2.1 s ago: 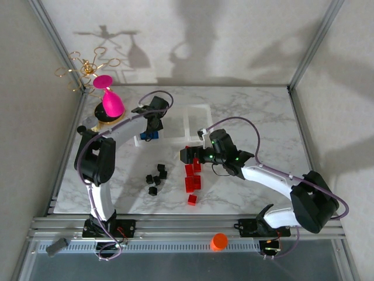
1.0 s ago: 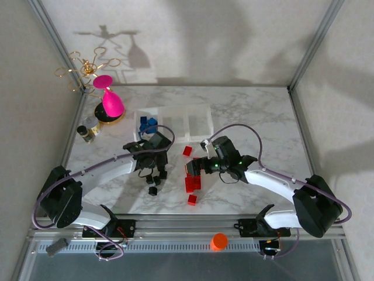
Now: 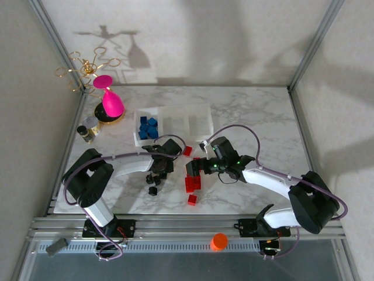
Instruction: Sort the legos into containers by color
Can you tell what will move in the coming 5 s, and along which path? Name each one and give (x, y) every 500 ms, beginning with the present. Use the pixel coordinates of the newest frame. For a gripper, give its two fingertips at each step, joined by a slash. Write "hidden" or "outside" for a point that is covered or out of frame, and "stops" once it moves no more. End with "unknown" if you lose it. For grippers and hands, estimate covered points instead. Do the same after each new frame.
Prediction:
robot's left gripper: (159, 167)/(167, 166) (159, 163)/(166, 162) (170, 131)/(177, 130) (167, 114)/(173, 113) (169, 118)/(177, 116) (169, 114)/(178, 112) (159, 130)/(169, 128) (150, 163)/(160, 161) (156, 168)/(166, 167) (161, 169)/(170, 169) (162, 171)/(170, 171)
robot's right gripper: (187, 169)/(202, 165) (187, 167)/(202, 164) (196, 152)/(211, 152) (199, 147)/(214, 149) (200, 146)/(215, 148) (198, 143)/(212, 144) (189, 155)/(204, 152) (184, 177)/(199, 172) stops

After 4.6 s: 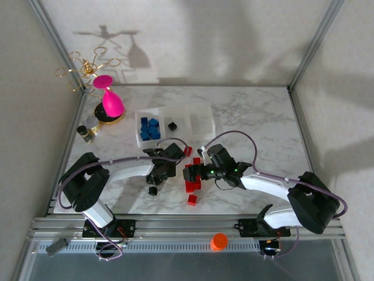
black lego brick: (163, 174) hidden hidden hidden hidden hidden hidden hidden hidden hidden (179, 133)
robot's left gripper: (161, 170)/(170, 170) (163, 171)/(170, 172) (167, 166)/(173, 166) (177, 126)/(183, 125) (175, 117)/(181, 116) (170, 122)/(177, 121) (170, 118)/(179, 117) (160, 129)/(170, 127) (149, 161)/(160, 159) (143, 177)/(153, 175) (146, 176)/(153, 174)
robot's right gripper: (184, 174)/(199, 170) (184, 174)/(199, 171) (187, 169)/(202, 166) (199, 147)/(214, 149) (201, 145)/(215, 147) (201, 145)/(216, 147) (201, 147)/(215, 148) (197, 156)/(212, 154) (188, 171)/(203, 167) stops

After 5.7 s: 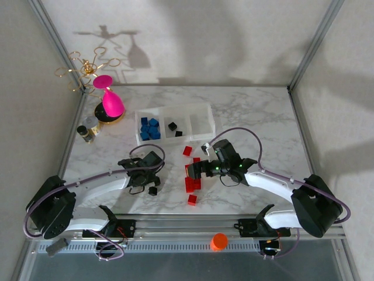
robot's left gripper: (142, 176)/(147, 174) (152, 139)/(158, 138) (169, 119)/(173, 118) (171, 121)/(176, 120) (169, 120)/(178, 118) (166, 123)/(176, 121) (151, 162)/(162, 159) (151, 177)/(162, 175) (154, 179)/(162, 177) (155, 177)/(160, 176) (170, 147)/(175, 146)
robot's right gripper: (188, 171)/(203, 168) (197, 155)/(212, 155) (202, 148)/(217, 150) (203, 148)/(218, 150) (203, 148)/(217, 150) (199, 153)/(213, 152) (191, 172)/(205, 168) (189, 173)/(203, 170) (189, 172)/(204, 169) (189, 172)/(204, 169) (198, 156)/(213, 156)

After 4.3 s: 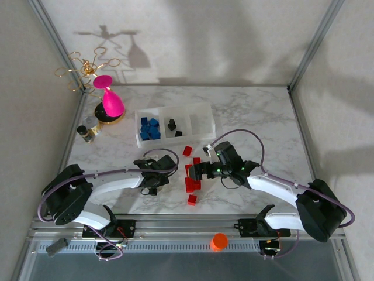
robot's left gripper: (155, 179)/(160, 177) (163, 161)/(168, 160) (174, 131)/(179, 130) (180, 124)/(184, 123) (177, 128)/(181, 127) (174, 129)/(183, 128) (173, 121)/(181, 120) (160, 152)/(170, 151) (144, 183)/(156, 180) (148, 191)/(158, 188) (151, 189)/(157, 187)
robot's right gripper: (189, 172)/(204, 169) (195, 163)/(210, 162) (202, 151)/(217, 153) (204, 148)/(219, 151) (204, 147)/(219, 150) (204, 147)/(218, 150) (202, 148)/(216, 150) (191, 164)/(205, 161) (188, 175)/(202, 171) stops

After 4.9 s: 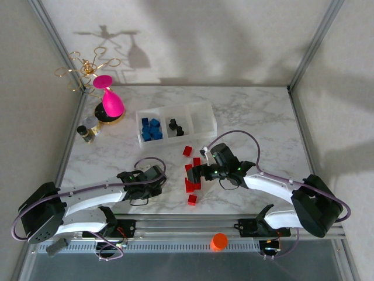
robot's left gripper: (151, 189)/(157, 188) (154, 179)/(159, 177) (168, 134)/(173, 133) (174, 120)/(178, 119) (172, 117)/(180, 116) (168, 114)/(178, 112) (149, 139)/(166, 134) (133, 153)/(154, 145) (132, 153)/(152, 144) (133, 154)/(153, 145) (136, 153)/(156, 144)
robot's right gripper: (188, 175)/(203, 171) (188, 172)/(204, 168) (199, 150)/(215, 150) (201, 148)/(217, 149) (201, 148)/(216, 150) (198, 148)/(215, 147) (185, 155)/(203, 151) (181, 152)/(197, 149) (186, 150)/(196, 148) (188, 151)/(193, 150) (189, 145)/(195, 144)

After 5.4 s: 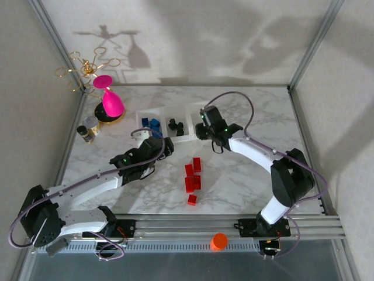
long red lego brick: (197, 164) (197, 164) (197, 164) (197, 164) (197, 164) (197, 164) (199, 164) (203, 158) hidden (202, 123) (197, 126)
robot's left gripper: (147, 149)/(167, 141) (160, 138)/(180, 132) (162, 135)/(182, 130) (158, 137)/(178, 131) (149, 149)/(168, 143) (149, 152)/(167, 145) (149, 152)/(167, 145) (152, 147)/(170, 141) (159, 139)/(178, 133) (158, 137)/(177, 131) (157, 137)/(177, 130)
robot's right gripper: (200, 129)/(205, 129) (198, 118)/(204, 117) (197, 117)/(205, 116) (199, 128)/(210, 127) (193, 162)/(205, 159) (193, 163)/(204, 161) (194, 164)/(201, 163) (201, 150)/(206, 149) (203, 123)/(208, 122) (201, 119)/(206, 118) (198, 120)/(206, 119)

